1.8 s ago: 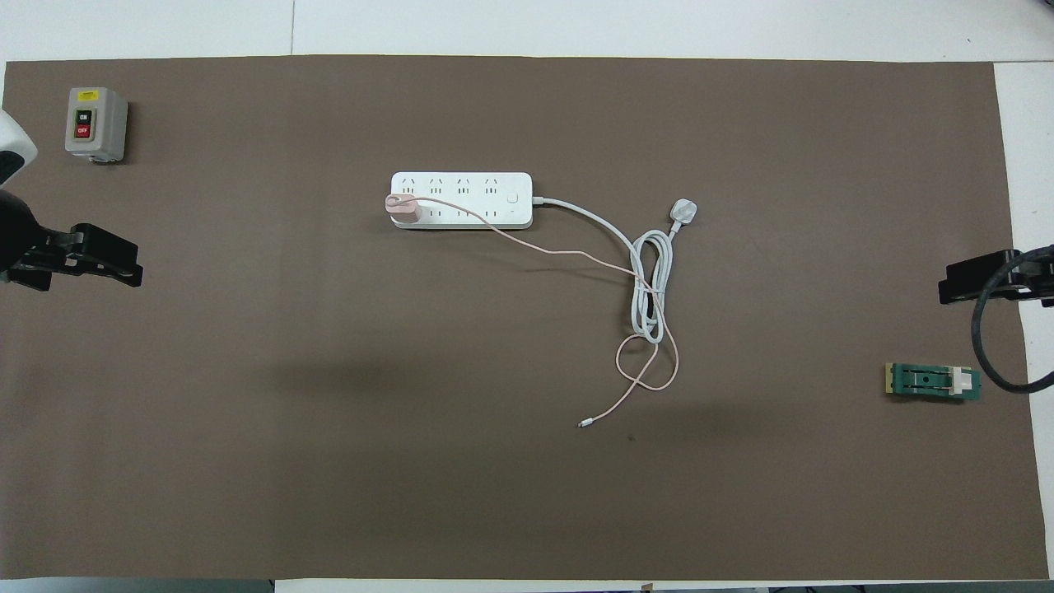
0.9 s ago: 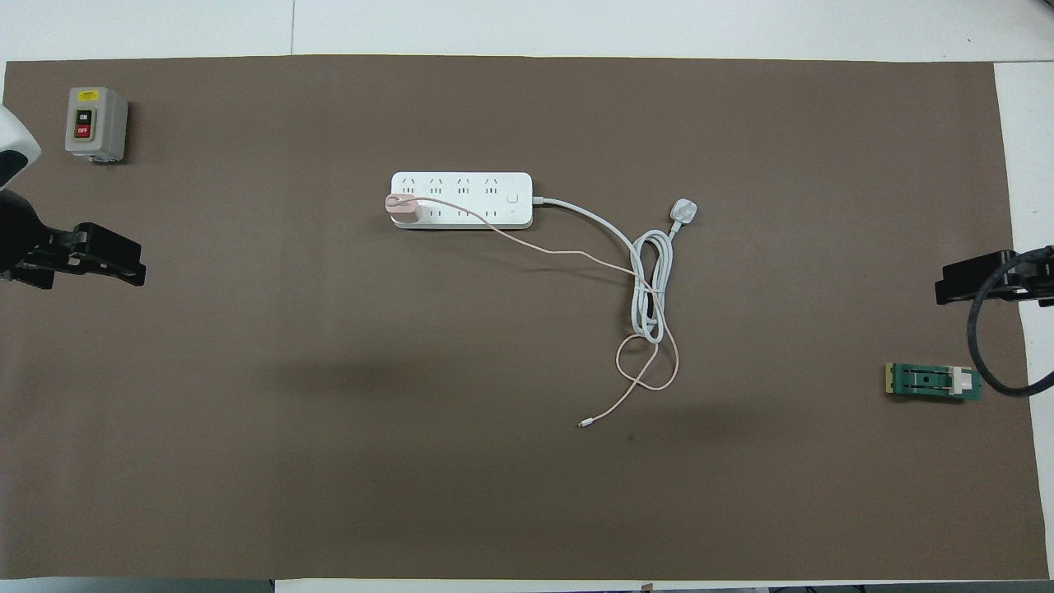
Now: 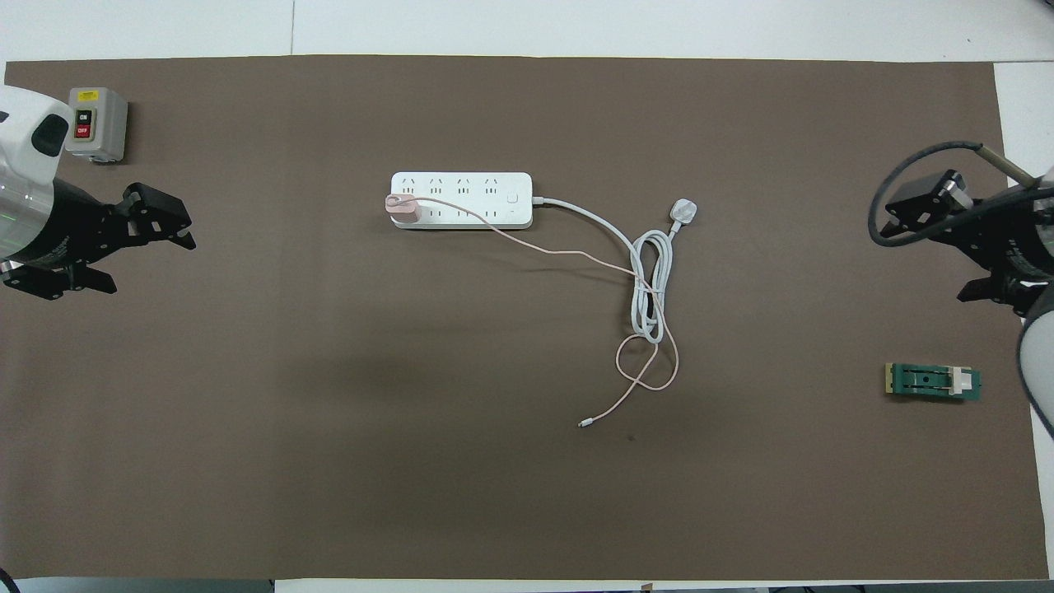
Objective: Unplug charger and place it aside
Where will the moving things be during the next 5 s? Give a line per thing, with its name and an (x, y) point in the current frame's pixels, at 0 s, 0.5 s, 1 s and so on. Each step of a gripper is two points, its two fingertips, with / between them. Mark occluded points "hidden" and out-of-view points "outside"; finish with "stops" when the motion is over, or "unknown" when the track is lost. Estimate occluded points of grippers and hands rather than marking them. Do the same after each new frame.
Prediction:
robot's left gripper: (186, 240)/(113, 282) (194, 192)/(167, 267) (251, 168)/(246, 237) (297, 177)/(297, 239) (344, 166)/(348, 223) (359, 162)/(363, 220) (385, 167)/(387, 224) (392, 175)/(393, 231) (398, 175)/(399, 231) (401, 177)/(402, 232) (405, 197)/(405, 220)
robot's right gripper: (957, 287)/(886, 228) (833, 257)/(799, 183) (701, 186)/(692, 114) (604, 171)/(598, 108) (549, 185)/(540, 126) (529, 207)/(521, 152) (517, 220)/(510, 166) (511, 231)/(504, 177) stops

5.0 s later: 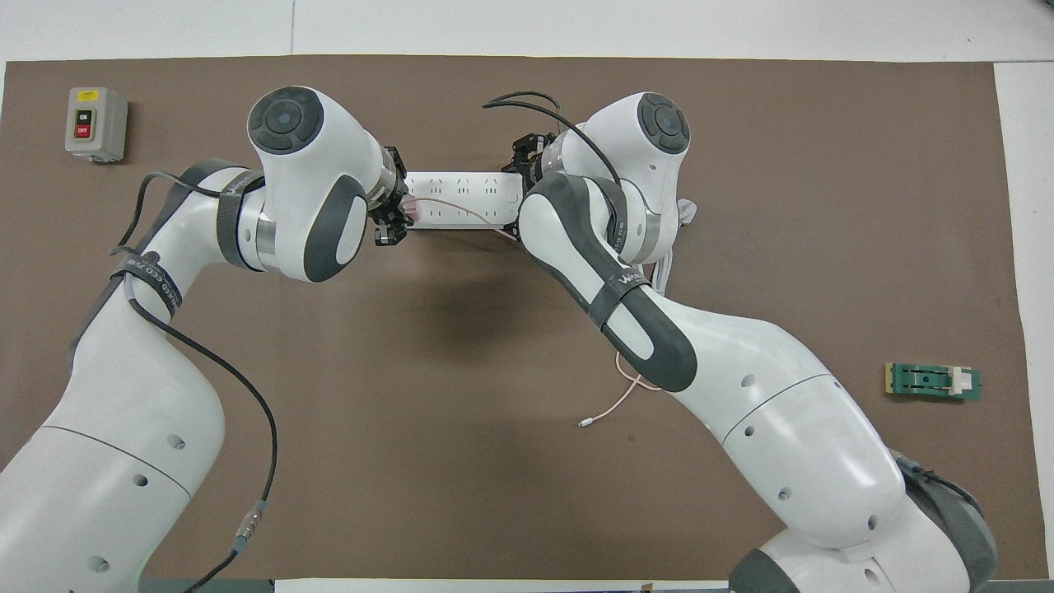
pink charger with cable: (402, 206) (402, 206) (402, 206) (383, 199) (211, 199) (152, 229) (121, 264) (165, 276) (166, 292) stops
robot's left gripper: (405, 199)/(406, 219) (406, 200)/(406, 219) (405, 200)/(405, 219) (388, 191)/(388, 211) (225, 189)/(221, 211) (41, 249)/(28, 270) (146, 260)/(130, 278) (154, 233)/(110, 283) (146, 225)/(89, 275) (145, 255)/(63, 291) (152, 275)/(66, 296)
robot's right gripper: (508, 225)/(506, 174) (508, 225)/(506, 174) (508, 225)/(506, 174) (508, 225)/(506, 174) (511, 223)/(509, 168) (566, 197)/(556, 135) (725, 184)/(676, 130) (852, 177)/(776, 149) (908, 206)/(825, 191) (922, 234)/(837, 221) (965, 252)/(881, 238)

